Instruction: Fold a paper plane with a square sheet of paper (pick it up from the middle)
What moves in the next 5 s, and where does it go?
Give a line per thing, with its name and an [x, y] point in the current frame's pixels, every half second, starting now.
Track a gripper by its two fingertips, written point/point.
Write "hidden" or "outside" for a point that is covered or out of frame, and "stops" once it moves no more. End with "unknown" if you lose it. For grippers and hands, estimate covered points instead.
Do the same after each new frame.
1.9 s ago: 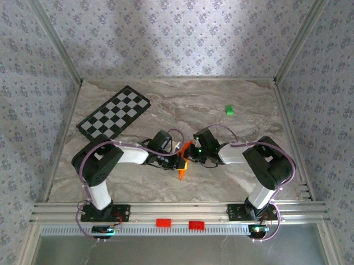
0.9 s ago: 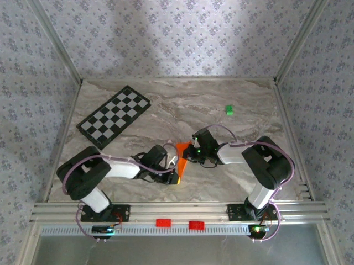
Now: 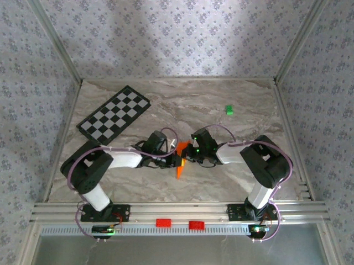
robot's right gripper: [182, 157]/[182, 157] [182, 157]/[182, 157] [187, 157]/[188, 157] [185, 161]/[186, 161] [185, 158]/[185, 158] [192, 152]/[192, 152] [199, 145]/[199, 145] [197, 138]/[198, 138] [191, 152]/[191, 152] stops

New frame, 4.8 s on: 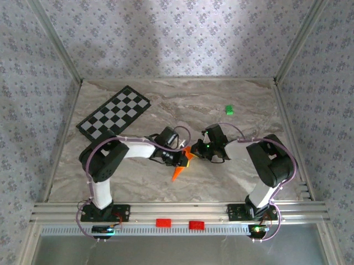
robot's left gripper: [188, 165]/[188, 165] [182, 171]/[182, 171] [171, 180]/[171, 180] [174, 172]/[174, 172] [189, 161]/[190, 161] [190, 165]/[190, 165] [183, 172]/[183, 172] [171, 182]/[171, 182] [164, 165]/[164, 165] [171, 158]/[174, 157] [177, 159]/[179, 158]
robot's right gripper: [191, 152]/[191, 152] [191, 153]/[191, 153] [191, 153]/[191, 153] [191, 153]/[191, 153] [191, 153]/[191, 153] [191, 153]/[191, 153] [191, 153]/[191, 153] [191, 153]/[191, 153] [192, 147]/[195, 148] [198, 159]/[202, 161] [194, 160]/[196, 162]

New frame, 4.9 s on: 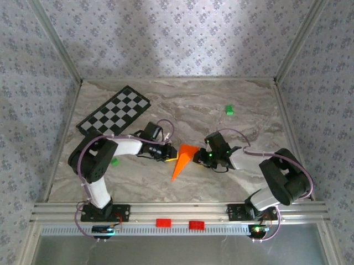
orange folded paper: [184, 157] [181, 156] [179, 154] [176, 153] [174, 156] [171, 158] [171, 159] stops
robot's left gripper: [176, 158]/[178, 157] [179, 160]/[181, 159] [180, 160]/[180, 160] [171, 155]/[172, 155] [169, 156]/[169, 156] [166, 159]/[171, 159] [165, 162]/[172, 162] [166, 164]/[173, 164] [168, 162]/[175, 162] [166, 162]/[173, 162] [164, 164]/[171, 164]
robot's right gripper: [194, 160]/[197, 162] [194, 161]/[196, 162] [193, 160]/[196, 162] [179, 151]/[184, 154] [174, 155]/[180, 157] [178, 158]/[178, 158] stops

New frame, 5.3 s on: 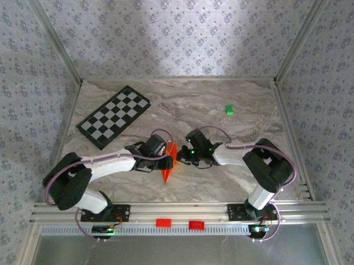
orange folded paper: [168, 158] [169, 158] [169, 158] [169, 158] [169, 158] [169, 158] [169, 155] [169, 150] [168, 151] [170, 150] [171, 151]
robot's left gripper: [163, 164]/[171, 164] [162, 162]/[171, 162] [164, 164]/[173, 164] [166, 165]/[172, 165] [167, 165]/[169, 165] [167, 167]/[169, 167] [167, 163]/[168, 163] [166, 157]/[167, 157] [163, 159]/[166, 159] [162, 159]/[169, 160] [163, 160]/[173, 160]
robot's right gripper: [177, 159]/[177, 159] [177, 159]/[177, 159] [177, 159]/[177, 159] [177, 159]/[177, 159] [177, 159]/[177, 159] [177, 159]/[177, 159] [182, 154]/[186, 157] [203, 156]/[208, 160] [205, 160]/[211, 164] stops

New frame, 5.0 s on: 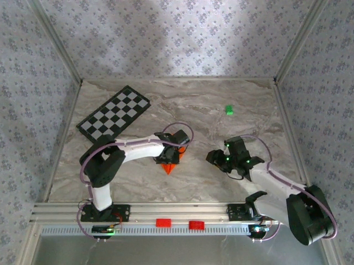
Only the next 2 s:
robot's left gripper: [163, 160]/[173, 160] [156, 149]/[170, 147] [92, 143]/[112, 137] [98, 130]/[117, 128] [97, 128]/[116, 125]
robot's right gripper: [207, 158]/[213, 163] [229, 141]/[239, 145] [240, 135]/[254, 137] [236, 127]/[255, 128] [237, 127]/[256, 128]

